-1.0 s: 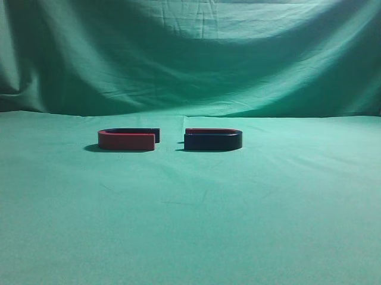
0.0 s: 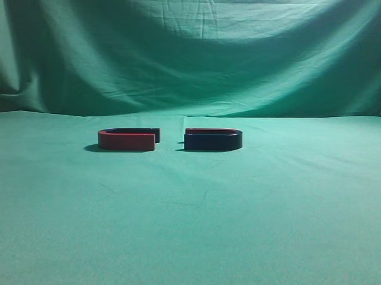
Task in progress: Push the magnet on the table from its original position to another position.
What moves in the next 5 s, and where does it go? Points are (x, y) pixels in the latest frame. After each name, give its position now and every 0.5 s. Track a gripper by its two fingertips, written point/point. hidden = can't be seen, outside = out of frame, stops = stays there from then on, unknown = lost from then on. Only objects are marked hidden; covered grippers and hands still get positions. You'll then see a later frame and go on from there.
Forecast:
dark blue and red horseshoe magnet: (213, 139) (213, 139) (213, 139) (213, 139) (213, 139) (213, 139) (213, 139) (211, 138) (199, 138) (187, 138) (187, 139)
robot's right gripper: outside outside outside outside (324, 27)/(324, 27) (266, 96)/(266, 96) (257, 131)/(257, 131) (247, 132)/(247, 132) (226, 130)/(226, 130) (217, 127)/(217, 127) (220, 34)/(220, 34)

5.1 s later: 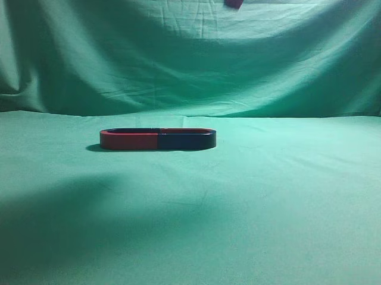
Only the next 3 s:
robot's right gripper: (233, 7)/(233, 7) outside outside stops

